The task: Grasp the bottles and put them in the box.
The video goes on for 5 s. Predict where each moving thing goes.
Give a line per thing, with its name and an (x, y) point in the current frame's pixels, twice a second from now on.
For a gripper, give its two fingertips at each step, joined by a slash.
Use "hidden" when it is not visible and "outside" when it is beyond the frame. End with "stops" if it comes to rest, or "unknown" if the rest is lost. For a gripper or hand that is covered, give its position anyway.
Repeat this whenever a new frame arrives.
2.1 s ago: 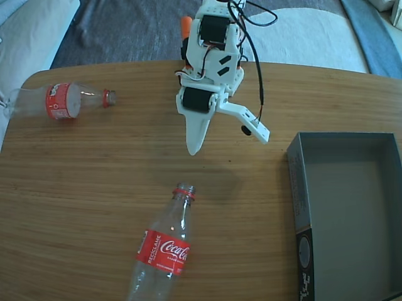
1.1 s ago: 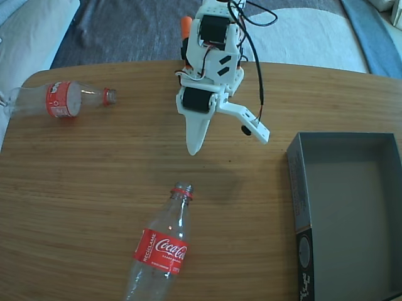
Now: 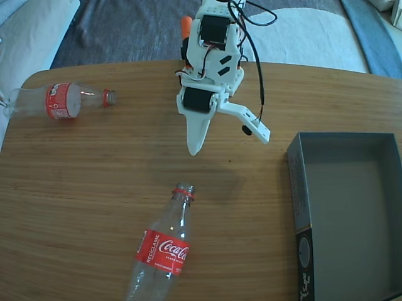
gripper: (197, 152)/(196, 153) (197, 151)/(196, 152) (195, 152)/(194, 153) (185, 167)/(186, 169) (177, 174)/(179, 176) (174, 175)/(177, 176) (182, 157)/(203, 165) (178, 163)/(199, 173) (175, 172)/(211, 192) (177, 180)/(214, 200) (171, 186)/(209, 202)

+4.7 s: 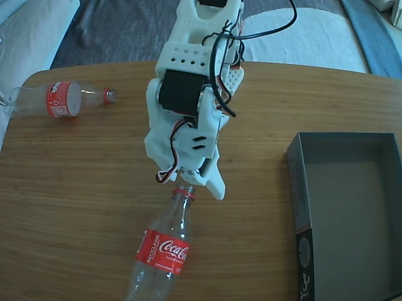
clear Coca-Cola bottle with red label: (161, 254) (161, 254) (161, 254) (161, 254) (161, 254) (157, 254) (147, 254) (138, 254) (123, 242) (105, 225) (174, 226)
clear Coca-Cola bottle with red label: (58, 100) (57, 100) (57, 101) (60, 92) (62, 86) (62, 89) (59, 95) (57, 102) (58, 100) (59, 96) (60, 93)
gripper: (178, 181)/(216, 198) (167, 195)/(204, 211) (165, 202)/(201, 218) (168, 208)/(203, 223) (168, 203)/(203, 218) (168, 203)/(189, 213) (168, 203)/(183, 210) (167, 204)/(179, 209) (164, 206)/(174, 215) (182, 197)/(190, 207) (227, 182)/(239, 191)

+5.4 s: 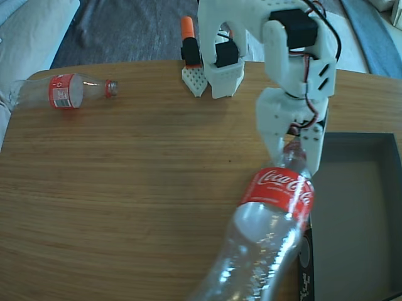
clear Coca-Cola bottle with red label: (264, 232) (325, 226) (333, 225) (342, 225) (349, 223) (356, 226) (355, 227) (354, 224) (355, 224) (355, 228) (345, 229)
gripper: (284, 175)/(299, 178) (314, 159)/(329, 160) (323, 162)/(337, 162) (333, 160)/(346, 160) (318, 149)/(331, 150) (328, 157)/(341, 157) (332, 159)/(344, 159) (328, 154)/(340, 154) (329, 154)/(341, 154) (329, 154)/(352, 155) (321, 164)/(345, 167)

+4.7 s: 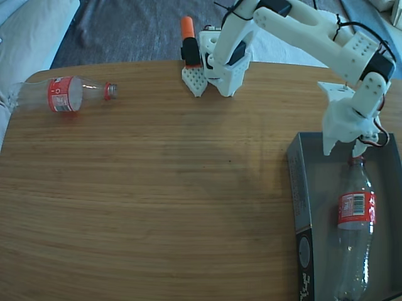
clear Coca-Cola bottle with red label: (355, 231) (337, 228) (341, 228) (338, 227) (338, 227) (343, 228) stops
gripper: (329, 155)/(352, 155) (312, 174)/(337, 181) (303, 185)/(329, 197) (270, 183)/(297, 215) (179, 182)/(182, 221) (121, 153)/(117, 190) (98, 121)/(89, 154) (90, 97)/(81, 127) (91, 81)/(78, 109) (91, 65)/(73, 89) (93, 50)/(76, 72)

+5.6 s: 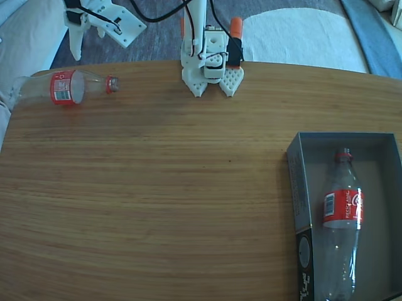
clear Coca-Cola bottle with red label: (62, 88) (60, 93) (59, 97) (58, 100) (57, 101) (58, 99) (58, 100) (57, 102) (59, 100) stops
gripper: (98, 38)/(78, 58) (98, 38)/(82, 59) (94, 51)/(80, 73) (95, 61)/(84, 85) (96, 66)/(86, 91) (105, 80)/(96, 107) (111, 84)/(100, 109) (105, 83)/(92, 108) (105, 87)/(93, 111) (103, 89)/(91, 114) (110, 88)/(98, 111)

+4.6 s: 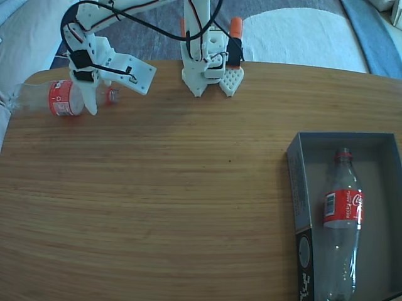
clear Coca-Cola bottle with red label: (60, 98) (60, 100) (60, 101) (62, 95) (63, 89) (64, 84) (63, 83) (51, 87) (35, 105) (41, 139) (47, 173)
gripper: (107, 89)/(96, 113) (110, 88)/(98, 112) (113, 93)/(101, 117) (110, 93)/(98, 117) (110, 94)/(102, 109) (110, 93)/(105, 104) (110, 93)/(105, 102) (94, 92)/(89, 101) (78, 107)/(76, 117) (81, 127)/(82, 138) (108, 149)/(113, 161)

